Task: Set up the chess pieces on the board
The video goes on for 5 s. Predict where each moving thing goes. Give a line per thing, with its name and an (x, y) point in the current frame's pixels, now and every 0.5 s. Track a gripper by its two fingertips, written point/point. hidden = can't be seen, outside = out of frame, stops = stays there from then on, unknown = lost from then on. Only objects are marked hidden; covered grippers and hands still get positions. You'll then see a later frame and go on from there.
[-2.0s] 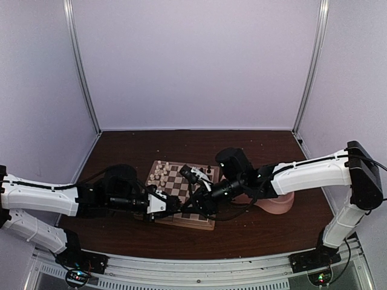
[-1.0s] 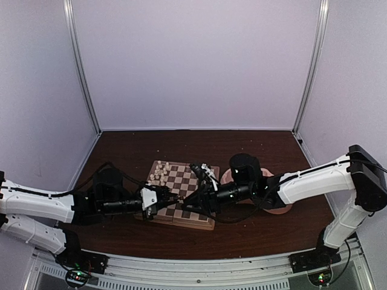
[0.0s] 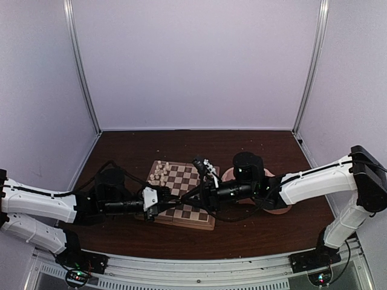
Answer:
tall dark chess piece: (181, 200) (185, 200) (190, 201) (194, 201) stops
left gripper: (180, 198)/(180, 202) (174, 186)/(176, 201) (166, 180)/(165, 195) (157, 173)/(154, 188) (157, 172)/(153, 187) (162, 176)/(157, 189) (168, 180)/(162, 192) (177, 183)/(170, 193) (194, 182)/(187, 191) (198, 189)/(191, 197) (199, 193)/(193, 201)
right gripper: (181, 198)/(182, 203) (184, 196)/(186, 199) (187, 191)/(190, 193) (189, 185)/(194, 188) (189, 186)/(194, 188) (194, 186)/(199, 190) (204, 182)/(209, 189) (216, 181)/(221, 189) (233, 182)/(237, 190) stops

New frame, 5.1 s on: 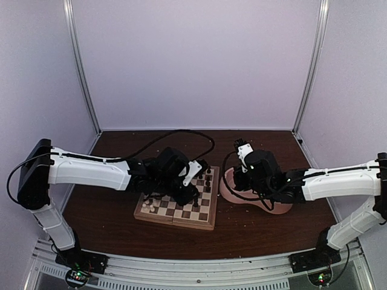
tall dark chess piece: (195, 201) (195, 201) (195, 201) (195, 201) (195, 201) (197, 200) (202, 196) (205, 194) stops
left gripper: (200, 194)/(193, 201) (199, 197)/(193, 203) (200, 197)/(193, 203) (200, 197)/(193, 203) (198, 198)/(194, 202) (199, 198)/(195, 201) (203, 193)/(200, 197) (207, 191)/(203, 195) stops

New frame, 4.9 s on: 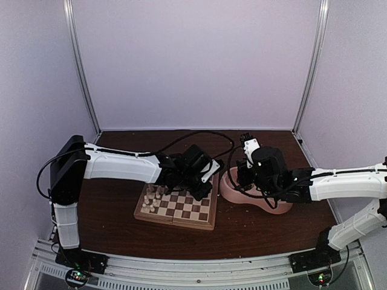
dark chess pawn: hidden hidden hidden hidden hidden hidden hidden (193, 189) (197, 182) (200, 180) (200, 183)
left gripper: (209, 190)/(204, 195) (205, 189)/(199, 195) (200, 189)/(194, 195) (196, 189)/(189, 195) (195, 189)/(190, 194) (195, 189)/(190, 193) (194, 189)/(190, 193) (195, 187)/(191, 190) (199, 180)/(195, 183) (202, 178)/(198, 181) (202, 180)/(198, 183)

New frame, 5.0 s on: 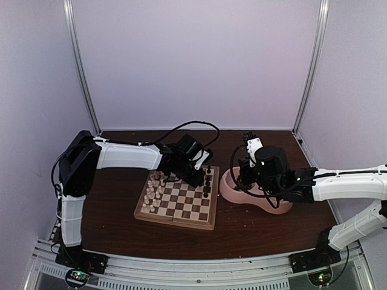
left gripper: (202, 181)/(198, 184) (201, 180)/(198, 183) (202, 180)/(198, 183) (202, 180)/(198, 183) (202, 180)/(198, 184) (202, 180)/(198, 183) (202, 180)/(198, 183) (202, 180)/(198, 183) (202, 179)/(197, 184) (198, 174)/(192, 180) (188, 168)/(180, 176)

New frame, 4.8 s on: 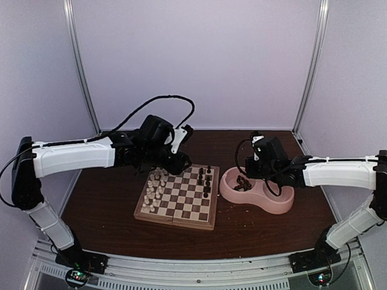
dark chess pawn: (241, 184) hidden hidden hidden hidden hidden hidden hidden (190, 205) stops
left gripper: (191, 164)/(183, 172) (183, 177)/(175, 185) (179, 176)/(170, 185) (177, 173)/(168, 183) (176, 172)/(168, 182) (174, 173)/(166, 182) (171, 172)/(163, 182) (166, 171)/(158, 182) (170, 173)/(162, 184) (192, 190)/(184, 197) (197, 199)/(189, 206)
right gripper: (246, 172)/(250, 178) (238, 182)/(242, 186) (236, 184)/(240, 187) (236, 182)/(239, 185) (238, 181)/(241, 183) (220, 184)/(222, 186) (195, 191)/(197, 194) (189, 202)/(192, 205) (193, 197)/(199, 204) (229, 185)/(234, 192) (237, 181)/(241, 189)

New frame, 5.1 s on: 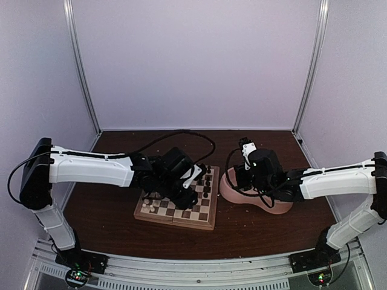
left gripper: (197, 201)/(189, 207) (195, 204)/(187, 209) (193, 205)/(188, 209) (192, 205)/(188, 209) (192, 205)/(188, 209) (193, 204)/(189, 207) (194, 202)/(190, 206) (195, 201)/(191, 205) (196, 201)/(192, 205) (198, 195)/(193, 200) (199, 187)/(194, 192)

